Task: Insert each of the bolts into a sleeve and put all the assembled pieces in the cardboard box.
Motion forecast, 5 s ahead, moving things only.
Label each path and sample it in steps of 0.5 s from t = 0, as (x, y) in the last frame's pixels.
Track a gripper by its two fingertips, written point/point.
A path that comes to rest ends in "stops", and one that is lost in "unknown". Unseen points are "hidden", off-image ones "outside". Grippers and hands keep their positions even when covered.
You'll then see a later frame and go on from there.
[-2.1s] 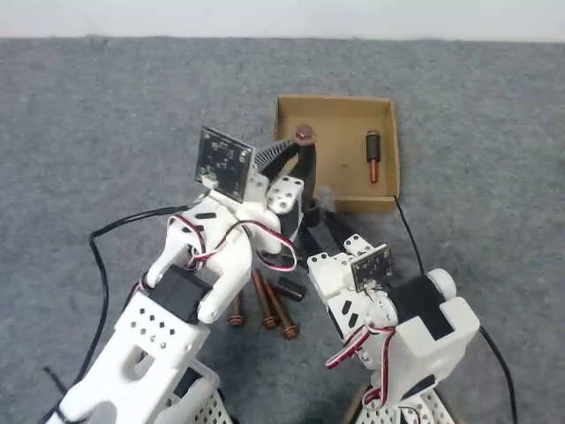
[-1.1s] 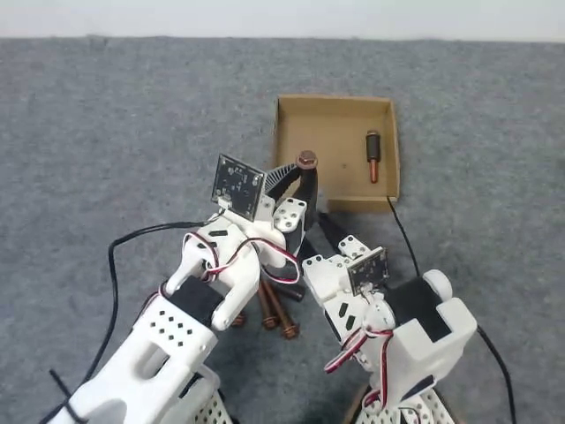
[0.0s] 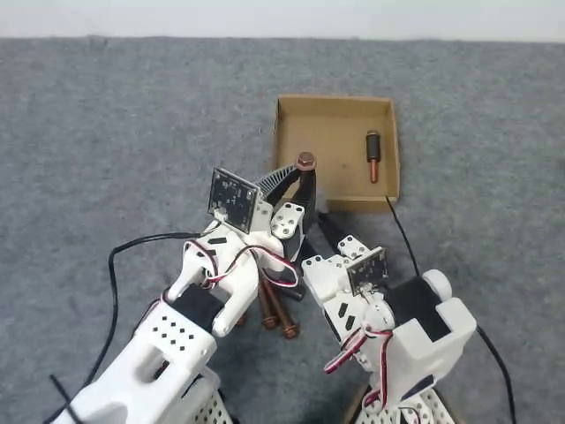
copper bolt: (305, 178) (304, 189) (303, 200) (301, 208) (303, 215) (305, 219) (303, 218) (307, 216) (310, 215) stops
left gripper: (299, 166)/(312, 170) (297, 177)/(310, 181) (296, 187)/(309, 192) (294, 195)/(307, 200) (294, 202)/(310, 208) (294, 203)/(321, 215) (283, 197)/(318, 209) (287, 197)/(323, 208) (229, 193)/(269, 197) (154, 188)/(198, 183) (142, 218)/(185, 213)

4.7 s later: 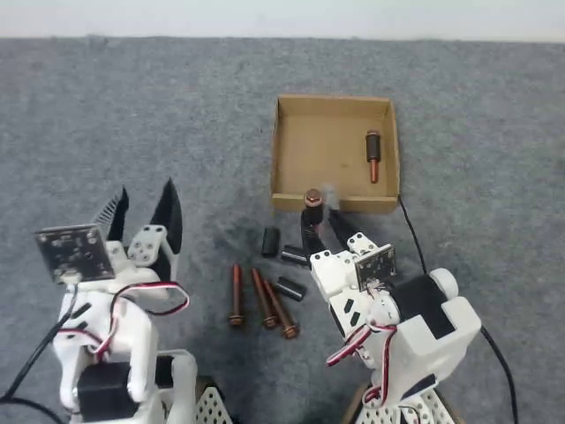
copper bolt: (314, 213) (314, 214) (319, 212) (342, 196) (361, 158) (369, 131) (360, 124) (352, 123) (353, 151) (354, 174) hidden
black sleeve: (313, 211) (314, 212) (319, 210) (341, 194) (361, 155) (369, 128) (359, 119) (351, 112) hidden hidden hidden
left gripper: (124, 185)/(170, 178) (151, 231)/(186, 228) (162, 242)/(171, 242) (164, 247)/(172, 247) stops
right gripper: (305, 214)/(328, 202) (305, 215)/(328, 203) (309, 213)/(333, 202) (331, 196)/(356, 188) (351, 155)/(375, 150) (359, 128)/(382, 124) (351, 121)/(373, 117) (344, 121)/(366, 116) (343, 149)/(367, 143) (337, 176)/(362, 170) (315, 206)/(339, 195)

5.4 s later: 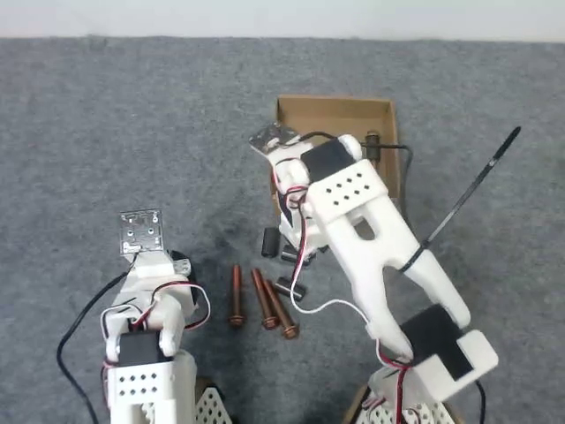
right gripper: (298, 230)/(320, 215) (301, 268)/(323, 250) (297, 266)/(318, 248) (293, 265)/(313, 247) (291, 264)/(308, 246) (291, 263)/(304, 247) (294, 259)/(306, 244) (314, 256)/(329, 243) (373, 263)/(391, 257) (413, 273)/(433, 271) (413, 276)/(433, 274)

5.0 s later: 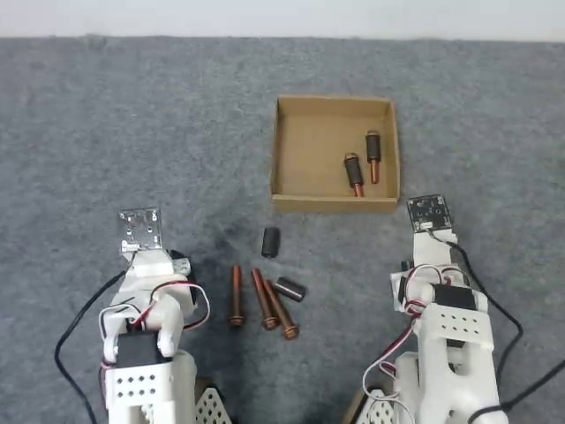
copper bolt: (237, 297) (237, 297) (237, 297) (236, 297) (236, 297) (236, 297) (232, 295) (231, 268) (227, 226) (216, 220) (216, 220)
left gripper: (164, 250)/(174, 250) (172, 256)/(189, 257) (179, 261)/(204, 264) (191, 267)/(217, 270) (207, 274)/(229, 276) (222, 281)/(241, 282) (225, 281)/(240, 281) (222, 257)/(235, 254) (215, 221)/(226, 213) (202, 220)/(214, 213) (190, 217)/(210, 224)

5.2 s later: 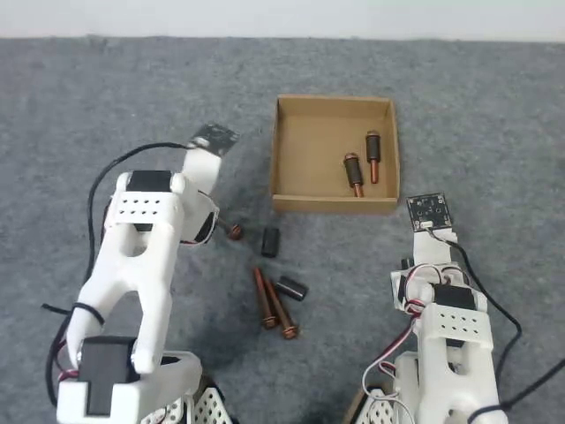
copper bolt: (216, 220) (216, 220) (218, 217) (221, 212) (223, 196) (222, 196) (223, 197) (223, 197) (227, 194) (230, 190) (230, 187)
left gripper: (185, 216)/(208, 229) (188, 212)/(202, 232) (196, 207)/(204, 226) (203, 203)/(208, 219) (202, 200)/(210, 212) (197, 198)/(219, 204) (206, 189)/(230, 209) (210, 183)/(228, 201) (217, 182)/(232, 197) (223, 181)/(237, 194) (227, 178)/(238, 188)

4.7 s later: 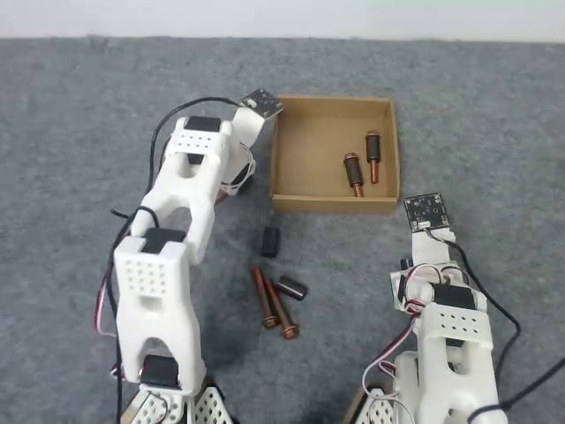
black sleeve: hidden hidden hidden hidden hidden hidden (390, 206) (377, 188) (360, 165) (343, 160) (327, 154)
copper bolt: (231, 189) (227, 187) (217, 189) (212, 203) (207, 218) (201, 232) stops
left gripper: (226, 180)/(238, 193) (223, 177)/(234, 185) (213, 176)/(226, 178) (207, 191)/(220, 192) (201, 205)/(214, 206) (195, 220)/(208, 219) stops
right gripper: (412, 274)/(432, 271) (412, 274)/(432, 271) (412, 274)/(432, 271) (412, 266)/(432, 263) (412, 257)/(432, 255) (411, 249)/(432, 246) (386, 214)/(407, 210) (368, 189)/(389, 183) (350, 166)/(373, 160) (334, 161)/(356, 155) (318, 157)/(340, 150)

